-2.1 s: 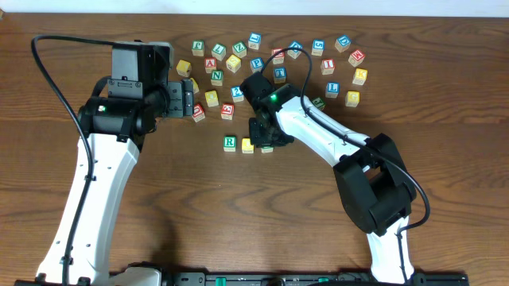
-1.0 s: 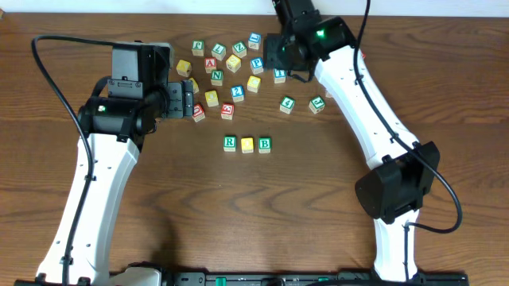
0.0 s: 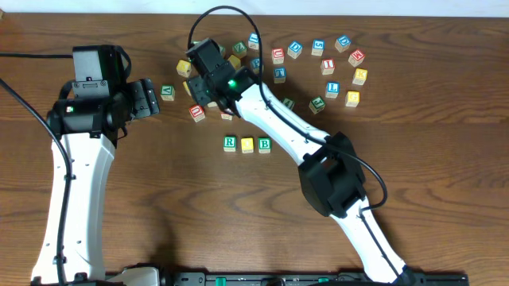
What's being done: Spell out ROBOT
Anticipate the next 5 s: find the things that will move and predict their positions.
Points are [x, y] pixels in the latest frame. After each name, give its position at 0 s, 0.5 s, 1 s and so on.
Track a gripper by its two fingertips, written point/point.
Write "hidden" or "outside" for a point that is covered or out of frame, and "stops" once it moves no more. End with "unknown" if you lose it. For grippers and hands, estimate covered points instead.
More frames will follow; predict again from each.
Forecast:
yellow O block: [212, 98] hidden hidden hidden hidden [285, 142] [282, 142] [280, 143] stops
robot's right gripper: [195, 88]/[214, 80] [201, 95]/[217, 88] [206, 99]/[218, 94] [211, 90]/[217, 87] [297, 85]/[306, 84] [284, 135]/[291, 135] [277, 139]/[290, 140] [277, 141]/[284, 141] [273, 145]/[284, 145] [264, 103]/[281, 102] [280, 38]/[301, 37]

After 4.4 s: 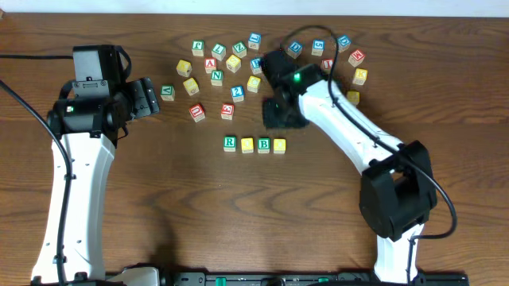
blue T block: hidden hidden [279, 75] hidden hidden hidden hidden [302, 147] hidden hidden hidden
robot's right gripper: [271, 122]/[285, 122] [280, 46]/[302, 45] [274, 65]/[292, 63] [274, 72]/[285, 71] [277, 72]/[284, 72] [322, 88]/[330, 87] [310, 141]/[317, 142] [299, 146]/[306, 147] [292, 142]/[301, 143] [290, 143]/[299, 144] [290, 148]/[303, 148]

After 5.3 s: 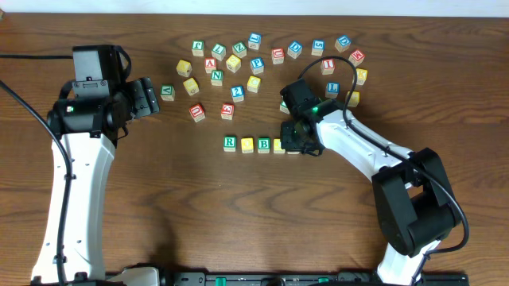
robot's left gripper: [110, 103]/[147, 94] [110, 103]/[147, 94] [128, 113]/[159, 104] [181, 142]/[183, 141] [201, 141]/[202, 141] [219, 143]/[220, 142] [221, 144]/[223, 144] [228, 145]/[229, 145] [231, 146]/[232, 146] [222, 142]/[223, 142] [171, 106]/[172, 105]
robot's right gripper: [291, 143]/[297, 144] [290, 142]/[299, 142] [315, 132]/[324, 134] [308, 147]/[318, 150] [303, 145]/[311, 148] [301, 144]/[310, 146] [298, 142]/[307, 144] [295, 140]/[304, 142] [295, 140]/[302, 142] [302, 141]/[308, 142] [282, 154]/[282, 154]

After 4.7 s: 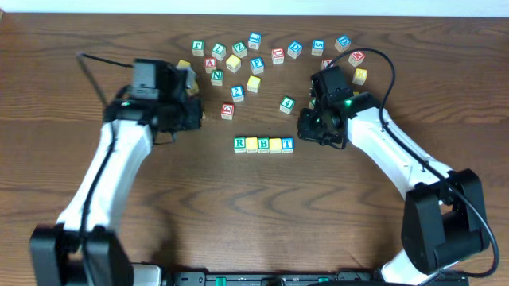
robot's left gripper: [197, 112]/[199, 112] [171, 106]/[172, 105] [170, 106]/[172, 105] [170, 106]/[172, 105] [141, 109]/[172, 102] [139, 114]/[176, 106] [139, 114]/[176, 106] [139, 114]/[176, 106] [139, 114]/[176, 106] [131, 103]/[171, 98] [127, 153]/[171, 156]
robot's right gripper: [302, 133]/[304, 134] [284, 158]/[284, 158] [285, 156]/[285, 156] [285, 155]/[285, 155] [335, 99]/[358, 104] [362, 97]/[405, 106] [369, 94]/[418, 94] [369, 157]/[413, 155] [364, 163]/[407, 160] stops

